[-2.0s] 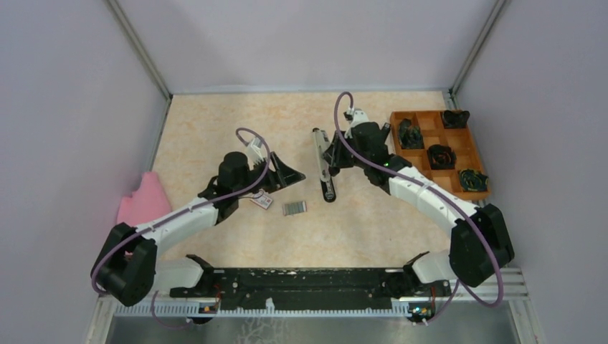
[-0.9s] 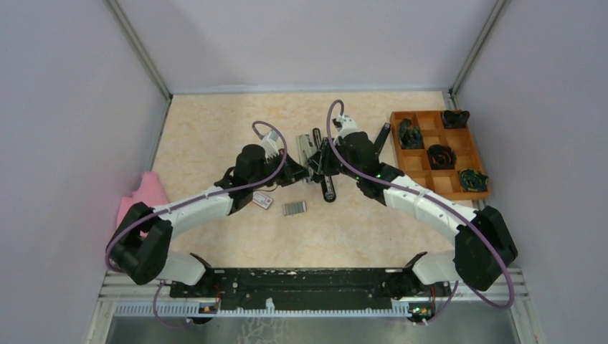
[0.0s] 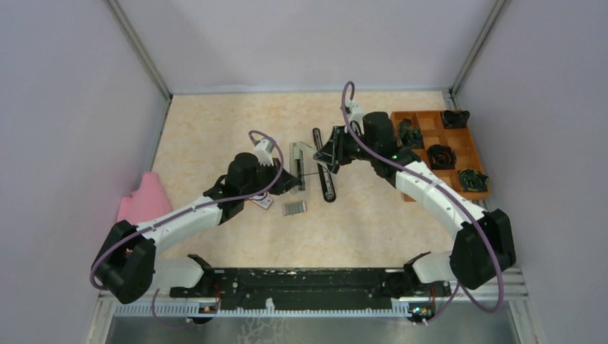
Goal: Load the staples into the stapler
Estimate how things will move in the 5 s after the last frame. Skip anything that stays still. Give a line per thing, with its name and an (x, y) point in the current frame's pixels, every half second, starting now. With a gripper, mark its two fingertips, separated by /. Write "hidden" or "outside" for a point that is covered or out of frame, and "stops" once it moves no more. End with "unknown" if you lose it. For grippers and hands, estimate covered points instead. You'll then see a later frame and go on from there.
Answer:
grey stapler: (303, 163) (305, 169) (307, 176) (304, 176) (292, 163) (288, 158) (287, 158) (288, 160) (289, 165) (293, 166) (303, 175)
robot's left gripper: (297, 179)/(297, 179) (295, 187)/(295, 187) (306, 198)/(306, 198) (303, 188)/(303, 188) (294, 175)/(294, 175) (293, 171)/(293, 171) (294, 169)/(294, 169) (294, 171)/(294, 171) (292, 180)/(292, 180) (294, 194)/(294, 194) (303, 207)/(303, 207)
robot's right gripper: (317, 154)/(322, 153) (315, 141)/(320, 140) (324, 126)/(324, 126) (322, 137)/(326, 136) (311, 150)/(325, 147) (296, 166)/(309, 162) (295, 165)/(303, 163) (296, 168)/(301, 166) (305, 161)/(310, 160) (309, 126)/(315, 126) (304, 123)/(309, 123)

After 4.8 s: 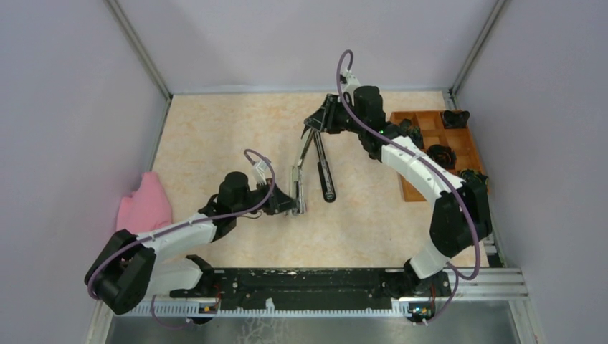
grey stapler: (301, 174) (306, 179) (304, 174) (300, 172) (301, 168) (301, 166) (306, 163) (330, 147) (337, 153) (339, 157) (339, 157)
robot's left gripper: (300, 203)/(300, 203) (307, 212)/(307, 212) (308, 208)/(308, 208) (307, 204)/(307, 204) (309, 199)/(309, 199) (311, 197)/(311, 197) (309, 196)/(311, 195) (294, 193)/(302, 190) (265, 190)/(281, 185) (260, 191)/(277, 186) (259, 191)/(277, 186)
robot's right gripper: (307, 121)/(312, 121) (301, 133)/(307, 133) (300, 128)/(314, 128) (300, 142)/(317, 139) (296, 168)/(310, 167) (299, 167)/(304, 167) (305, 168)/(309, 167) (331, 146)/(335, 146) (337, 157)/(341, 156) (337, 158)/(342, 157) (341, 142)/(357, 140)

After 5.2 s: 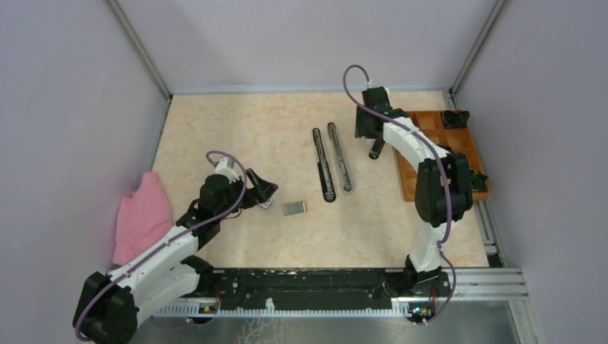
black stapler: (380, 141) (380, 141) (378, 141) (371, 143) (347, 145) (324, 147) (307, 153) (302, 155) (297, 156) stops
robot's left gripper: (258, 191)/(276, 185) (256, 192)/(274, 186) (256, 194)/(274, 187) (261, 197)/(279, 191) (272, 192)/(287, 187) (284, 184)/(296, 179) (294, 179)/(303, 175) (299, 175)/(304, 173) (302, 172)/(302, 172) (297, 176)/(297, 176) (293, 181)/(293, 181)
robot's right gripper: (361, 134)/(378, 135) (370, 142)/(385, 144) (372, 145)/(381, 146) (371, 150)/(378, 151) (351, 147)/(358, 148) (324, 155)/(331, 155) (308, 160)/(314, 160) (301, 163)/(308, 163) (299, 166)/(305, 165) (308, 158)/(315, 157) (317, 140)/(323, 140)

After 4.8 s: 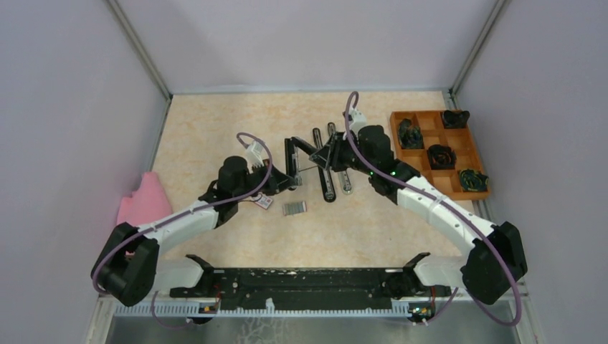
black stapler: (298, 160) (300, 160) (316, 170) (316, 176) (316, 173) (311, 170) (313, 165) (316, 161) (319, 158) (336, 149) (355, 146)
robot's left gripper: (294, 179)/(294, 179) (294, 188)/(294, 188) (306, 207)/(306, 207) (309, 212)/(309, 212) (312, 213)/(312, 213) (312, 206)/(312, 206) (314, 201)/(314, 201) (316, 199)/(316, 199) (316, 198)/(317, 198) (303, 194)/(312, 192) (270, 186)/(289, 185)
robot's right gripper: (313, 155)/(319, 155) (320, 129)/(326, 130) (317, 124)/(323, 124) (315, 132)/(321, 133) (319, 113)/(335, 114) (321, 137)/(337, 138) (311, 160)/(324, 161) (310, 164)/(319, 165) (313, 164)/(317, 164) (341, 149)/(345, 149) (356, 145)/(360, 144)

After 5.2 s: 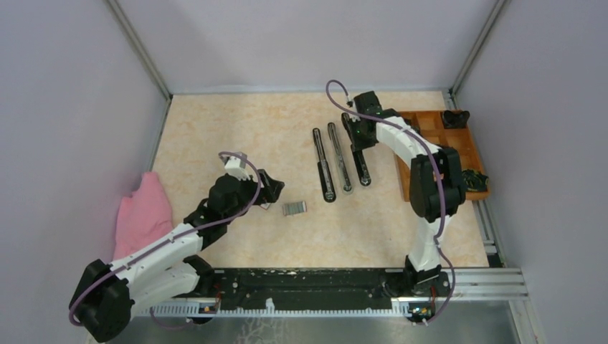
robot's left gripper: (261, 183)/(282, 182) (250, 186)/(273, 187) (249, 185)/(273, 186) (249, 184)/(272, 185) (251, 197)/(273, 195) (265, 212)/(282, 210) (277, 211)/(289, 208) (288, 210)/(296, 208) (280, 215)/(287, 212) (271, 214)/(280, 210) (271, 214)/(280, 210)
robot's right gripper: (356, 149)/(360, 148) (356, 157)/(360, 156) (357, 157)/(361, 156) (350, 155)/(362, 153) (323, 174)/(334, 171) (302, 192)/(309, 190) (296, 197)/(303, 195) (297, 199)/(303, 198) (293, 206)/(298, 205) (292, 208)/(294, 208) (292, 210)/(294, 209)

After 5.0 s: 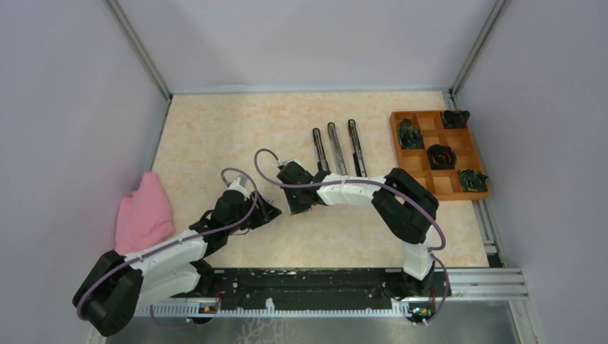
silver staple strip: hidden hidden hidden (289, 196) (284, 192) (281, 192) (280, 193) (279, 192) (276, 190) stops
robot's left gripper: (271, 214)/(280, 210) (271, 214)/(280, 210) (267, 204)/(275, 200) (271, 195)/(277, 194) (276, 190)/(279, 190) (277, 188)/(279, 188) (278, 188)/(278, 188) (276, 189)/(277, 189) (272, 187)/(273, 185) (269, 183)/(271, 181) (268, 188)/(270, 185)
robot's right gripper: (292, 210)/(294, 209) (293, 211)/(294, 211) (290, 207)/(290, 206) (291, 200)/(291, 200) (284, 193)/(285, 193) (280, 192)/(280, 192) (278, 194)/(278, 194) (280, 195)/(282, 193) (282, 201)/(289, 189) (278, 202)/(282, 187) (274, 201)/(277, 188)

